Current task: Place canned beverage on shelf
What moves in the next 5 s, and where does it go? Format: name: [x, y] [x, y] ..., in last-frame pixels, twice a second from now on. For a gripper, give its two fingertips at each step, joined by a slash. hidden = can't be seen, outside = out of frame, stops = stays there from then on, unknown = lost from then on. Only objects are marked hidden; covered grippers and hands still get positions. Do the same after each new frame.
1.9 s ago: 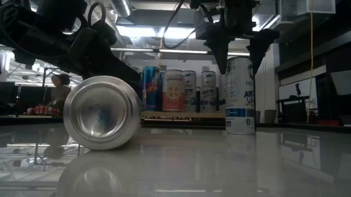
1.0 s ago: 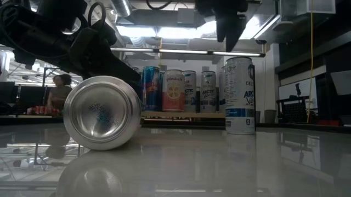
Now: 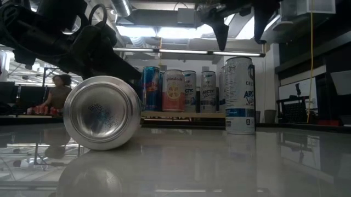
white Celsius can: [240, 95] [240, 95] [240, 95] [240, 95] [240, 95] [240, 95] [238, 96] [238, 96] [226, 81] [213, 71] [209, 73]
robot's right gripper: [255, 42]/[223, 51] [259, 54]/[226, 60] [257, 67]/[224, 70] [259, 73]/[225, 76] [254, 73]/[222, 75] [253, 74]/[222, 75] [249, 74]/[227, 75] [248, 73]/[228, 75] [235, 60]/[217, 61] [224, 49]/[212, 51] [222, 57]/[216, 58]

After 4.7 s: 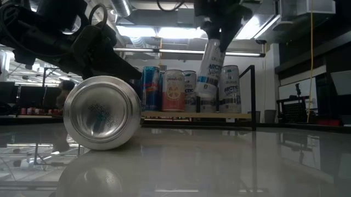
white Celsius can: [210, 69] [209, 75] [208, 81] [208, 85] [209, 87] stops
robot's left gripper: [140, 91]/[141, 77] [140, 91]/[141, 77] [140, 90]/[141, 77] [140, 90]/[141, 77] [140, 90]/[141, 76] [140, 90]/[141, 76] [140, 90]/[141, 76] [140, 90]/[142, 76] [140, 90]/[141, 76] [140, 90]/[141, 76] [143, 84]/[145, 64]
robot's right gripper: [221, 51]/[212, 53] [222, 59]/[216, 61] [219, 68]/[212, 68] [215, 69]/[208, 68] [218, 74]/[211, 74] [217, 74]/[211, 74] [217, 75]/[211, 74] [214, 75]/[207, 74] [214, 75]/[207, 73] [215, 75]/[208, 73] [217, 59]/[211, 57]

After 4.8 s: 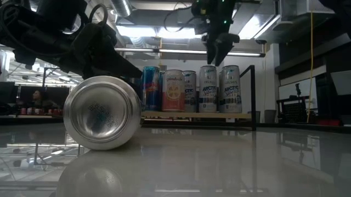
green Sanzo can: [103, 113] [103, 113] [103, 113] [103, 113] [109, 113] [114, 113] [115, 113] [112, 113] [148, 107] [201, 78] [227, 83]
robot's left gripper: [140, 90]/[141, 76] [150, 59]/[150, 24] [144, 36]/outside [97, 43]/[134, 8] [96, 95]/[147, 65] [92, 106]/[145, 79] [96, 118]/[148, 94] [107, 133]/[157, 109] [138, 122]/[171, 102] [204, 73]/[223, 55] [229, 61]/[244, 47]
robot's right gripper: [216, 67]/[209, 64] [214, 42]/[208, 43] [232, 25]/[220, 31] [261, 21]/[246, 26] [261, 37]/[246, 41] [261, 38]/[245, 42] [260, 38]/[244, 42] stops

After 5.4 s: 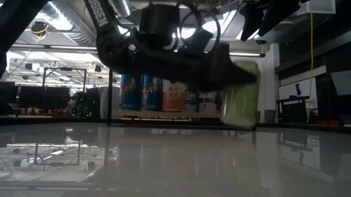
green Sanzo can: [241, 94] [243, 98] [245, 101] stops
robot's left gripper: [237, 81]/[251, 75] [241, 87]/[254, 84] [243, 85]/[257, 83] [244, 58]/[260, 44] [237, 25]/outside [243, 6]/outside [227, 28]/[227, 25] [229, 69]/[229, 69] [227, 77]/[227, 77] [221, 82]/[221, 82] [218, 83]/[218, 82]
robot's right gripper: [258, 36]/[242, 41] [258, 36]/[242, 41] [258, 36]/[242, 41] [258, 36]/[242, 41] [277, 32]/[260, 45] [284, 38]/[271, 47] [272, 77]/[266, 83] [258, 89]/[257, 91] [252, 91]/[251, 95] [259, 90]/[254, 97] [266, 89]/[259, 97]

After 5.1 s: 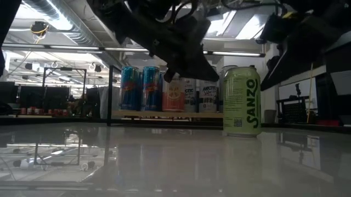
robot's left gripper: [217, 79]/[217, 79] [223, 65]/[223, 65] [220, 68]/[220, 68] [216, 74]/[216, 74] [211, 52]/[211, 52] outside [128, 6]/[128, 6] [101, 34]/[101, 34] [90, 41]/[90, 41] [92, 45]/[92, 45] [91, 45]/[91, 45]
robot's right gripper: [268, 83]/[260, 91] [256, 85]/[253, 87] [251, 86]/[248, 89] [255, 80]/[247, 88] [254, 66]/[246, 77] [237, 30]/[231, 48] [230, 10]/[223, 30] [226, 32]/[218, 46] [232, 46]/[222, 57] [235, 56]/[222, 63] [236, 75]/[223, 78]

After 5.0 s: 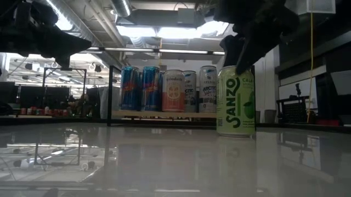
green Sanzo can: [236, 101] [236, 101] [236, 101] [235, 101] [235, 101] [235, 101] [235, 101] [235, 101] [236, 101] [233, 99] [220, 88]
robot's right gripper: [236, 75]/[223, 78] [235, 83]/[222, 84] [234, 84]/[222, 85] [233, 84]/[222, 85] [232, 83]/[221, 85] [234, 85]/[222, 87] [233, 84]/[221, 86] [240, 86]/[219, 84] [243, 95]/[219, 91] [241, 93]/[219, 90] [218, 73]/[205, 74]

